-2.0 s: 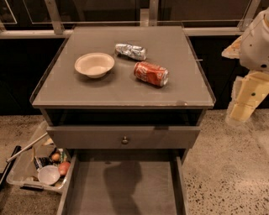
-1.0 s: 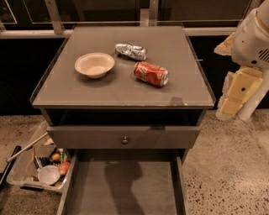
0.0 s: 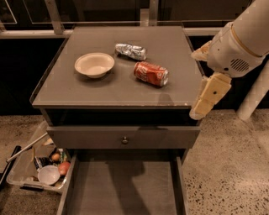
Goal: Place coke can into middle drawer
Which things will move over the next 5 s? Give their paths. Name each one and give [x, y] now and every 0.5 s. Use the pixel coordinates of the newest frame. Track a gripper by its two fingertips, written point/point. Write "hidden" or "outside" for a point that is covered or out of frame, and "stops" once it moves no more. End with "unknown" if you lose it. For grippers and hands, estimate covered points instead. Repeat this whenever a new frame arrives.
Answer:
robot gripper: [195, 115]/[192, 55] [187, 111]/[187, 52] [173, 101]/[179, 46] [165, 95]/[174, 46] [158, 89]/[169, 47] [152, 86]/[164, 49] [147, 88]/[161, 53] [145, 88]/[159, 57] [144, 84]/[153, 63] [146, 79]/[151, 65] [146, 79]/[151, 65]

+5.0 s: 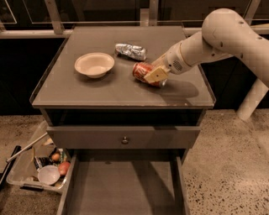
red coke can: [150, 75] [155, 77] [160, 79] [166, 86] [173, 101] [178, 117] [179, 134] [174, 138] [159, 149] [150, 155] [145, 160]
robot gripper: [146, 79]/[151, 65] [152, 82]/[157, 66] [158, 85]/[163, 68] [164, 93]/[169, 74] [171, 110]/[176, 89] [175, 128]/[180, 105] [176, 145]/[182, 124] [171, 148]/[177, 128] [157, 159]/[162, 140] [147, 165]/[154, 147] [142, 170]/[149, 153]

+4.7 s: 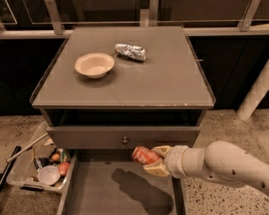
red coke can: [147, 157] [144, 162] [142, 168] [141, 170] [140, 172] [139, 175] [138, 175] [134, 174] [133, 174] stops
robot gripper: [144, 168]/[151, 150] [142, 172]/[148, 155] [139, 177]/[145, 161] [139, 178]/[145, 163] [138, 181]/[145, 166] [137, 184]/[144, 169] [136, 184]/[142, 170] [132, 182]/[139, 168] [131, 182]/[138, 168] [130, 183]/[138, 169] [129, 189]/[141, 166]

